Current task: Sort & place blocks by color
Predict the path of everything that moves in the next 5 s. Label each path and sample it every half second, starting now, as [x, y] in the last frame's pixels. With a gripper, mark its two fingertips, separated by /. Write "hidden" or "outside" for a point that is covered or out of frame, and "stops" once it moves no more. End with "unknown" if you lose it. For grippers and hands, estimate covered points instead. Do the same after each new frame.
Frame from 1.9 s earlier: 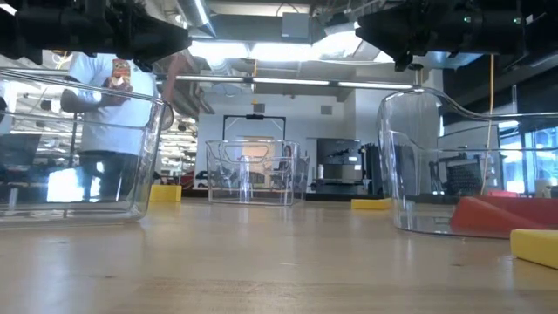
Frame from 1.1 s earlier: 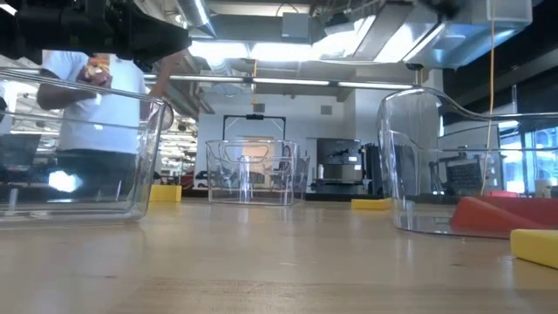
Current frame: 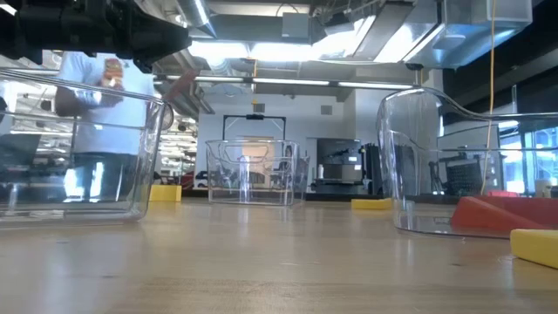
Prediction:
small red block: hidden hidden hidden hidden hidden hidden hidden hidden hidden [510, 10] [505, 28]
robot's right gripper: outside outside outside outside outside outside outside outside outside outside [544, 25]/[530, 39]

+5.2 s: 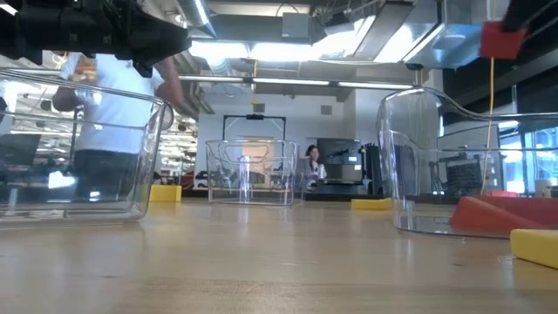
small red block: [502, 40] [460, 78] [447, 92] [448, 92] [452, 92] [438, 131] [424, 169] [410, 208] stops
robot's right gripper: [512, 32]/[504, 50] [453, 69]/[446, 91] [448, 82]/[442, 104] [451, 82]/[443, 107] [454, 83]/[444, 108] [454, 83]/[444, 108] [459, 82]/[444, 115] [414, 33]/[405, 65] [393, 26]/[385, 47] [377, 33]/[374, 52] [359, 87]/[359, 99]

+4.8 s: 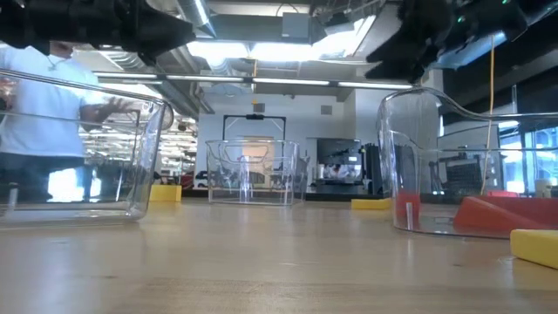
teal triangular block: hidden hidden hidden hidden hidden hidden hidden hidden [157, 164] [197, 88] [220, 92]
robot's left gripper: [195, 35]/[192, 28] [196, 51]/[195, 45] [197, 51]/[195, 46] [178, 92]/[185, 91] [144, 152]/[159, 152] [140, 176]/[156, 177] [136, 191]/[152, 193] [141, 189]/[152, 191] [158, 156]/[165, 157] [199, 81]/[201, 76] [209, 67]/[209, 61]
robot's right gripper: [365, 61]/[364, 76] [352, 91]/[354, 102] [346, 77]/[348, 91] [346, 77]/[348, 91] [345, 75]/[348, 90] [343, 81]/[347, 96] [342, 83]/[346, 98] [341, 82]/[345, 97] [341, 82]/[345, 97] [341, 82]/[345, 96] [337, 72]/[341, 87]

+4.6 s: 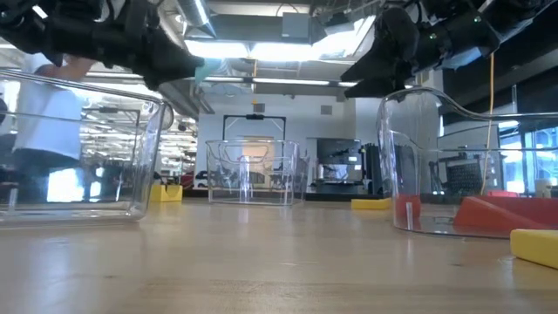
teal triangular block: [208, 69] [223, 98] [239, 127] [255, 156] [261, 180] [264, 194] stops
robot's left gripper: [203, 69]/[203, 63] [211, 67]/[211, 60] [229, 83]/[232, 78] [253, 155]/[258, 155] [257, 169]/[264, 170] [250, 141]/[259, 140] [223, 67]/[223, 55] [202, 58]/[199, 47] stops
robot's right gripper: [340, 80]/[344, 94] [337, 72]/[341, 87] [335, 67]/[339, 82] [335, 67]/[339, 82] [335, 67]/[339, 83] [335, 67]/[339, 83] [335, 66]/[339, 82] [335, 65]/[338, 81] [383, 152]/[405, 161] [372, 179]/[395, 179] [376, 200]/[401, 199]

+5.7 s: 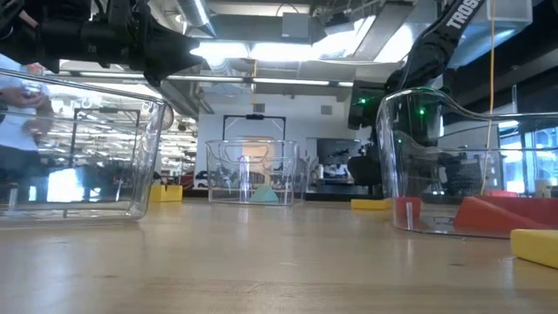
teal triangular block: [264, 194] [264, 194] [264, 194] [264, 194] [258, 194] [251, 194] [247, 194] stops
flat teal block: hidden hidden hidden [317, 106] [298, 146] [278, 187] [279, 197] stops
robot's right gripper: [387, 205]/[401, 204] [374, 170]/[383, 168] [345, 111]/[350, 119] [301, 97]/[307, 104] [264, 140]/[271, 143] [261, 143]/[272, 148] [275, 121]/[285, 124] [315, 87]/[320, 97] [313, 75]/[318, 86] stops

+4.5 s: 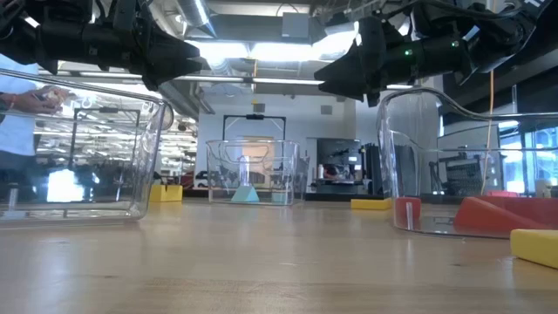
flat yellow block: [371, 204] [371, 204] [371, 204] [371, 204] [371, 204] [371, 204] [371, 204] [371, 204] [369, 204] [369, 204] [327, 129]
robot's right gripper: [313, 77]/[318, 87] [313, 77]/[318, 87] [314, 79]/[318, 89] [314, 78]/[318, 89] [315, 85]/[319, 96] [332, 133]/[342, 139] [341, 147]/[351, 151] [359, 168]/[365, 170] [363, 208]/[364, 205] [366, 210]/[367, 208] [317, 117]/[318, 122]

